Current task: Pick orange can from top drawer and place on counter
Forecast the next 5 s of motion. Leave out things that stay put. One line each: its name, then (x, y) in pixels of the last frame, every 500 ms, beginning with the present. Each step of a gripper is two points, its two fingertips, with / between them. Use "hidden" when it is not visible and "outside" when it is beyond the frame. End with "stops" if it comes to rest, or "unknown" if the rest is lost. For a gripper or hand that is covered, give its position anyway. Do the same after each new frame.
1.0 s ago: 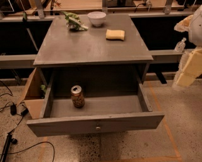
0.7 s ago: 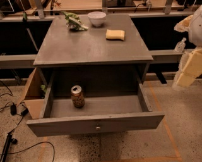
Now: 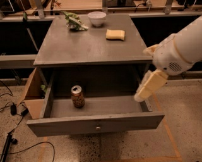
orange can: (78, 97) (78, 97) (78, 97) (78, 97) (78, 97) (78, 97) (78, 97) (77, 97) (76, 98) (86, 86) (95, 71)
robot gripper: (136, 99)/(144, 52) (121, 99)/(131, 55) (106, 99)/(118, 58) (98, 102)/(110, 65) (90, 104)/(102, 72) (83, 106)/(94, 77) (77, 105)/(88, 78) (73, 104)/(82, 83) (69, 103)/(76, 88) (78, 89)/(85, 76) (87, 72)/(96, 58)

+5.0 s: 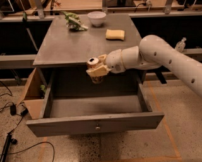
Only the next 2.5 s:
orange can: (95, 71) (97, 57) (95, 45) (91, 37) (87, 38) (83, 39)
robot gripper: (87, 72)/(96, 58) (89, 58)/(98, 44) (87, 45)/(97, 32) (84, 38)/(93, 26) (80, 40)/(89, 27) (76, 41)/(85, 29)

